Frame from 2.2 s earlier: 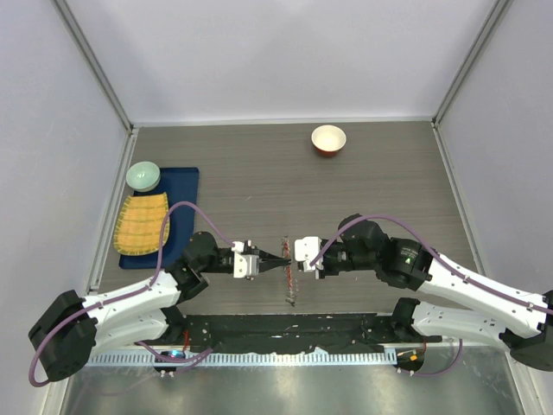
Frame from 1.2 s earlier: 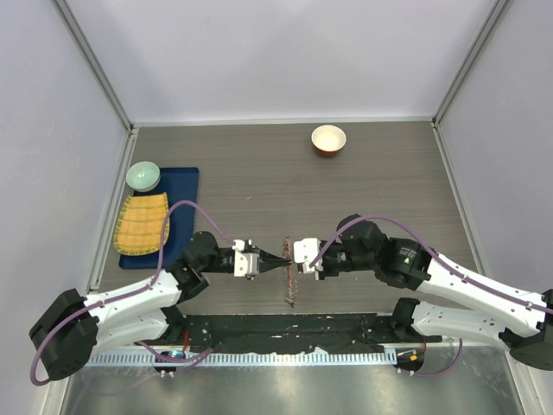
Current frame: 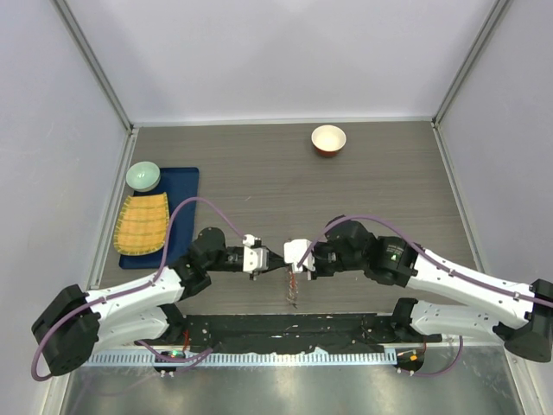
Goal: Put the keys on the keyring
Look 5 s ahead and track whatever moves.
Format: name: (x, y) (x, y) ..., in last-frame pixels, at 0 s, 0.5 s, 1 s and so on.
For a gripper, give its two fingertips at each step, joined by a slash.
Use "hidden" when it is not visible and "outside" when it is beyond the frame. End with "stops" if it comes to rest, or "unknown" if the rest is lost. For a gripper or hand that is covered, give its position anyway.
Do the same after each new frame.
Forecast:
red keyring with many metal rings: (291, 272) (290, 272) (289, 272) (289, 271) (288, 271) (286, 270) (284, 268) (278, 267) (276, 264) (275, 259) (276, 254)
robot's left gripper: (292, 263)/(292, 263) (291, 264)/(291, 264) (290, 264)/(290, 264) (289, 262)/(289, 262) (289, 261)/(289, 261) (289, 265)/(289, 265) (285, 259)/(285, 259) (276, 256)/(276, 256) (275, 249)/(275, 249) (276, 244)/(276, 244) (276, 242)/(276, 242)
robot's right gripper: (297, 263)/(297, 263) (295, 263)/(295, 263) (295, 262)/(295, 262) (293, 261)/(293, 261) (292, 262)/(292, 262) (291, 263)/(291, 262) (286, 256)/(286, 256) (280, 255)/(280, 255) (280, 256)/(280, 256) (284, 254)/(285, 251) (292, 244)/(295, 236)

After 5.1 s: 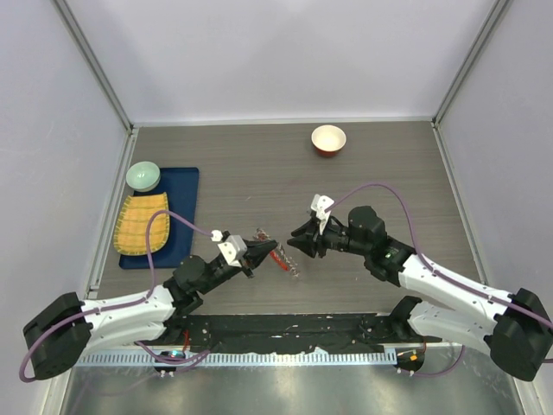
red keyring with many metal rings: (277, 253) (277, 255) (276, 255) (277, 254) (275, 254) (288, 241) (298, 258) (303, 261) (302, 261) (296, 261) (297, 262)
key with black tag: (279, 249) (281, 251) (282, 253) (283, 253) (282, 252) (291, 237) (298, 246) (299, 251) stops
robot's left gripper: (276, 242)/(276, 242) (276, 242)/(276, 242) (276, 242)/(276, 242) (278, 243)/(278, 243) (279, 243)/(279, 243) (270, 237)/(277, 250) (274, 239)/(282, 253) (288, 247)/(291, 254) (293, 247)/(296, 253) (289, 251)/(290, 255) (291, 255)/(292, 257)
robot's right gripper: (288, 241)/(292, 233) (283, 241)/(285, 233) (280, 246)/(282, 237) (279, 245)/(280, 239) (279, 244)/(279, 243) (289, 232)/(289, 231) (298, 235)/(298, 234) (296, 244)/(296, 244) stops

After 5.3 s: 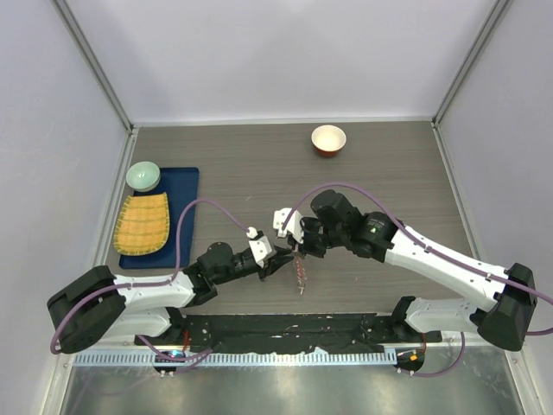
red keyring with many metal rings: (299, 264) (298, 263) (294, 259) (291, 259) (289, 261) (287, 263) (287, 260) (282, 254) (279, 249) (276, 244) (274, 243)
key with black tag: (301, 254) (302, 256) (299, 250) (296, 251) (294, 255) (292, 259) (292, 257) (288, 250) (286, 247) (283, 244) (282, 242)
robot's left gripper: (291, 252)/(293, 257) (294, 252)/(294, 252) (292, 249)/(292, 249) (285, 247)/(285, 247) (283, 250)/(283, 250) (286, 251)/(286, 251) (286, 249)/(286, 249) (284, 246)/(284, 246) (279, 236)/(279, 236) stops
robot's right gripper: (293, 247)/(293, 247) (293, 248)/(293, 247) (297, 242)/(297, 241) (296, 240)/(296, 240) (289, 252)/(289, 252) (288, 255)/(289, 254) (297, 246)/(302, 238) (297, 252)/(300, 243) (292, 241)/(298, 227) (285, 249)/(291, 238) (280, 247)/(281, 244)

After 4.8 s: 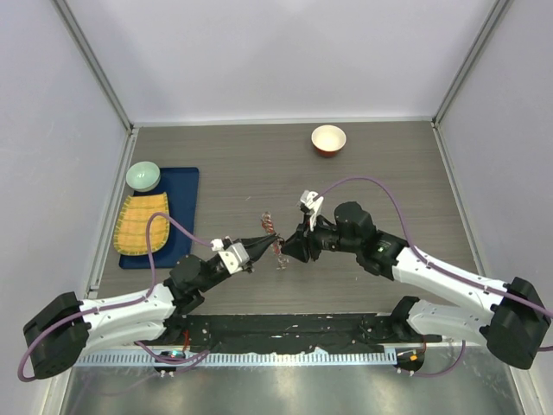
red keyring with many metal rings: (275, 241) (274, 246) (267, 246) (273, 252) (276, 256) (276, 256) (275, 258) (280, 264) (287, 271) (290, 272) (290, 276)
key with black tag: (282, 242) (282, 241) (276, 249) (281, 249) (284, 254) (283, 259) (286, 259) (291, 259) (297, 261) (300, 264) (301, 265)
robot's left gripper: (277, 235)/(277, 235) (275, 237)/(275, 237) (272, 238)/(272, 238) (274, 240)/(274, 240) (278, 246)/(278, 246) (279, 249)/(279, 249) (281, 251)/(281, 251) (276, 244)/(280, 253) (278, 246)/(283, 258) (286, 252)/(288, 260) (291, 254)/(292, 259)
robot's right gripper: (281, 250)/(285, 243) (283, 238)/(283, 238) (300, 234)/(307, 225) (287, 241)/(293, 229) (281, 245)/(284, 232) (281, 252)/(282, 241) (282, 252)/(282, 251) (287, 249)/(287, 247) (292, 254)/(292, 253) (295, 259)/(295, 257) (295, 260)/(295, 258)

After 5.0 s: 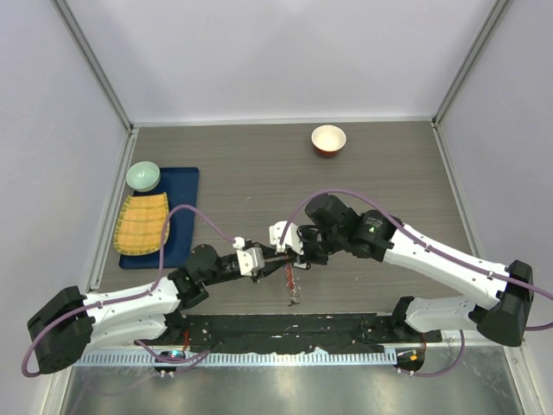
red keyring with many metal rings: (290, 276) (291, 273) (292, 270) (292, 267) (287, 260) (283, 253) (285, 257) (288, 262) (288, 264) (284, 264) (282, 265)
key with black tag: (301, 265) (301, 264) (300, 261) (300, 259) (293, 254) (286, 249) (288, 253) (289, 258) stops
robot's left gripper: (291, 253)/(292, 259) (292, 255)/(293, 258) (294, 257)/(294, 257) (291, 250)/(291, 250) (284, 247)/(284, 247) (282, 241)/(282, 241) (285, 247)/(285, 247) (286, 252)/(286, 252) (286, 254)/(286, 254) (287, 254)/(287, 254) (291, 250)/(291, 250)
robot's right gripper: (295, 260)/(295, 259) (295, 259)/(295, 258) (296, 258)/(296, 256) (296, 252)/(296, 250) (295, 252)/(295, 249) (298, 259)/(300, 253) (295, 245)/(298, 235) (291, 254)/(293, 243) (291, 255)/(292, 251) (290, 256)/(290, 256) (287, 256)/(287, 255)

